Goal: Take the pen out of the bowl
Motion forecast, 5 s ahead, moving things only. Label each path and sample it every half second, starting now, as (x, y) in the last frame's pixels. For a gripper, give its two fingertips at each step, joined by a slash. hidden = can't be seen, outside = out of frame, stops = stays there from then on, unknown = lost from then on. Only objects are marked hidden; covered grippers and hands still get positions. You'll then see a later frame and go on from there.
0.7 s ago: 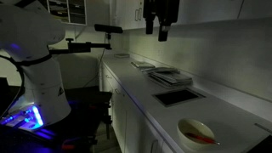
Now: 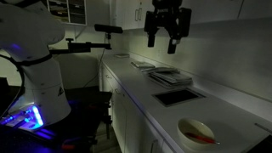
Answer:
red pen: (202, 139) (202, 139) (202, 139) (202, 139) (202, 139) (202, 139) (202, 139) (203, 138) (209, 136) (215, 134) (212, 124)
gripper: (172, 54)/(152, 48) (186, 85)/(163, 79) (195, 97)/(170, 92) (195, 100)/(171, 97) (203, 118)/(187, 119) (205, 127)/(192, 128) (204, 131)/(194, 132) (204, 135)/(195, 136) (202, 138)/(199, 138) (207, 138)/(204, 138) (216, 124)/(214, 125)

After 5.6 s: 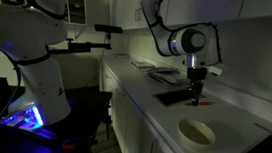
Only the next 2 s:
red pen: (200, 104) (182, 104) (179, 108) (175, 110) (174, 115)
gripper: (196, 105)/(195, 105) (179, 104)/(179, 105) (176, 108)/(176, 109) (171, 111)/(172, 112) (171, 111)/(173, 115)

